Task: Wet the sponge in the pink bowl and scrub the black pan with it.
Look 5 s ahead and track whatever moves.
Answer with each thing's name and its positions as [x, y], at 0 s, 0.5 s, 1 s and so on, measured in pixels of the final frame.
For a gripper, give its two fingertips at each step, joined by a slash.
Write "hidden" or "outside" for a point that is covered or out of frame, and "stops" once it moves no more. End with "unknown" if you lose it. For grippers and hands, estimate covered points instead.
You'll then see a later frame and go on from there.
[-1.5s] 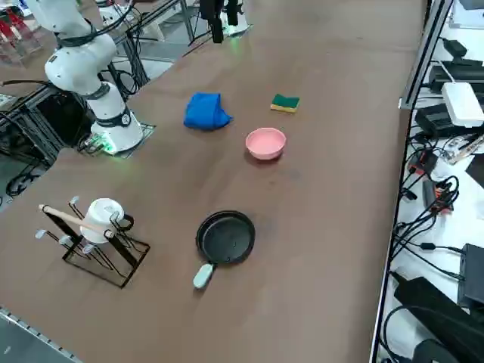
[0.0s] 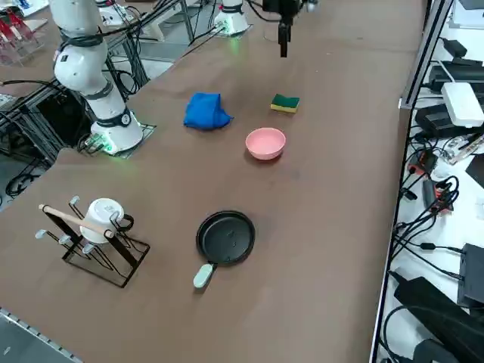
green and yellow sponge: [285, 104] [285, 104] [285, 104] [285, 104] [285, 104] [285, 104] [285, 104] [284, 104] [280, 107] [276, 110] [269, 122]
gripper: [283, 55]/[288, 40] [288, 80]/[292, 67] [283, 96]/[289, 84] [283, 102]/[289, 90] [283, 105]/[289, 93] [282, 107]/[288, 96] [281, 110]/[286, 99] [283, 108]/[286, 103] [278, 96]/[281, 92] [273, 109]/[276, 103] [261, 136]/[264, 130]

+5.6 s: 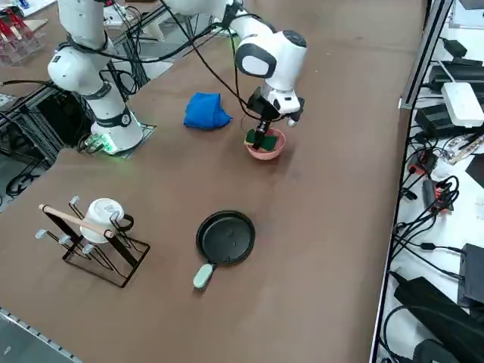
gripper: [256, 147]/[259, 141] [256, 151]/[259, 145] [260, 154]/[263, 147] [263, 150]/[266, 144] [260, 148]/[263, 142] [256, 151]/[259, 145] [257, 156]/[260, 149] [261, 151]/[265, 145] [259, 152]/[263, 146] [260, 152]/[263, 146] [264, 139]/[267, 133]

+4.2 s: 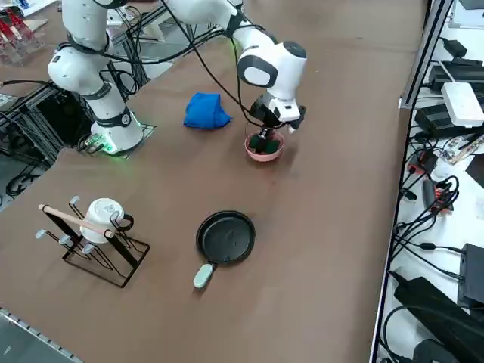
green and yellow sponge: [264, 145] [265, 140] [265, 135] [266, 129] [263, 136] [257, 149] [241, 181] [225, 213] [220, 228] [216, 238] [214, 243]
gripper: [259, 152]/[262, 146] [263, 147]/[266, 141] [264, 135]/[267, 129] [260, 136]/[264, 130] [260, 137]/[263, 131] [252, 152]/[256, 147] [227, 189]/[232, 181] [219, 218]/[225, 209] [211, 236]/[216, 226] [212, 243]/[218, 234] [207, 251]/[212, 240]

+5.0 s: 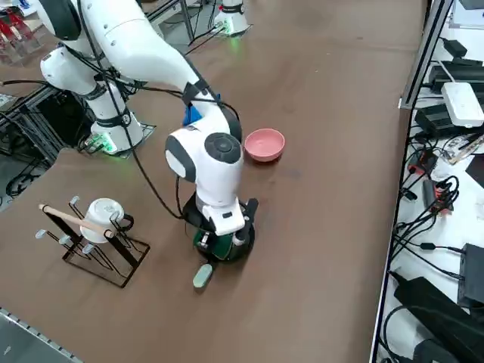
green and yellow sponge: [214, 243] [222, 240] [230, 237] [228, 234] [216, 231] [216, 237] [216, 244] [223, 232] [229, 221] [222, 222] [213, 228]
gripper: [207, 251]/[212, 240] [216, 255]/[220, 244] [230, 246]/[234, 235] [222, 238]/[226, 228] [212, 238]/[214, 227] [205, 246]/[208, 235] [212, 250]/[215, 239] [227, 240]/[229, 229] [228, 226]/[231, 216] [216, 223]/[219, 213] [204, 240]/[207, 229]

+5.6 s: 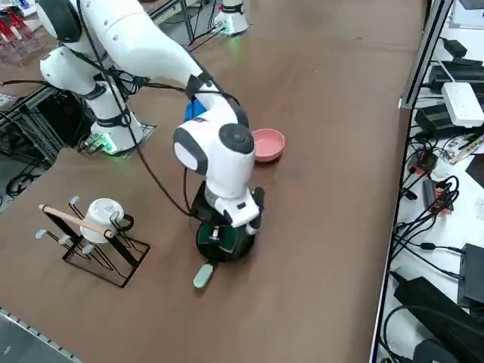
green and yellow sponge: [218, 237] [226, 225] [226, 213] [226, 198] [237, 181] [259, 139] [277, 103] [283, 83] [282, 93] [281, 103] [281, 104]
gripper: [214, 244]/[216, 234] [229, 230]/[230, 221] [219, 221]/[221, 211] [215, 213]/[218, 203] [230, 192]/[233, 182] [255, 145]/[257, 137] [274, 106]/[274, 99] [280, 90]/[281, 85] [281, 98]/[282, 94] [277, 108]/[279, 103] [278, 109]/[280, 105]

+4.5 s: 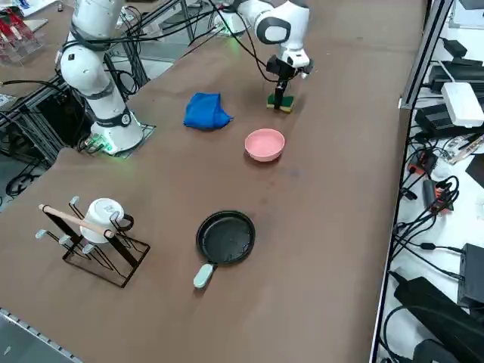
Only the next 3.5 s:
gripper: [277, 108]/[279, 103] [278, 109]/[280, 105] [279, 110]/[281, 104] [279, 111]/[283, 101] [288, 102]/[293, 91] [293, 83]/[302, 72] [285, 78]/[291, 64] [265, 69]/[273, 53]

